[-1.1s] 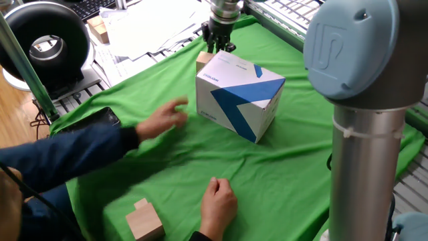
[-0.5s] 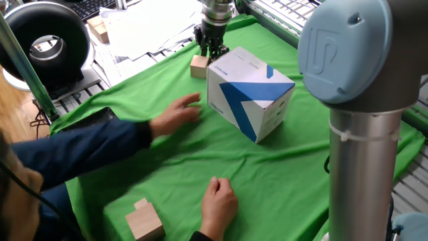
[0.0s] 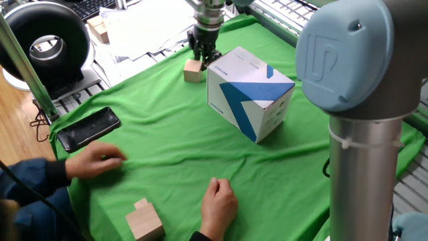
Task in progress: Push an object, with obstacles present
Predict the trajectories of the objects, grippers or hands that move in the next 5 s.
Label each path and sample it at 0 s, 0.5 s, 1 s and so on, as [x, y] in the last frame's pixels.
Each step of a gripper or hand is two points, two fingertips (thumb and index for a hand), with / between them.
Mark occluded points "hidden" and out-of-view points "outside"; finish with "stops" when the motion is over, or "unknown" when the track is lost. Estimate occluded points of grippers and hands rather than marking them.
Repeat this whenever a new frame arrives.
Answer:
small wooden cube: [193, 71] [184, 79] [175, 86] [171, 89] [169, 90] [169, 90] [169, 90] [169, 90] [173, 93] [180, 98] [187, 103]
hand on the left: [122, 162]/[127, 159] [117, 168]/[122, 166] [114, 168]/[120, 165] outside outside outside outside [104, 167]/[107, 171] [106, 166]/[108, 172] [108, 166]/[111, 172] [111, 165]/[113, 173]
hand on the right: [213, 179]/[221, 180] [216, 180]/[224, 181] [215, 216]/[221, 221] stops
gripper: [204, 70]/[197, 63] [196, 76]/[189, 69] [187, 84]/[180, 76] [181, 86]/[176, 78] [178, 70]/[177, 60] [163, 55]/[170, 48] [158, 63]/[166, 58] [154, 73]/[164, 67] [158, 80]/[167, 74] [173, 89]/[182, 83] [179, 95]/[187, 90]

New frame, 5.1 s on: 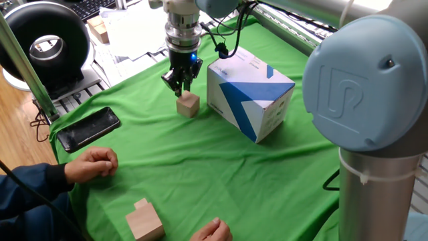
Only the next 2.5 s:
small wooden cube: [188, 104] [189, 110] [189, 115] stops
gripper: [179, 95]/[187, 90] [179, 100]/[188, 95] [178, 104]/[187, 100] [179, 105]/[188, 102] [185, 93]/[190, 91] [202, 68]/[202, 68]

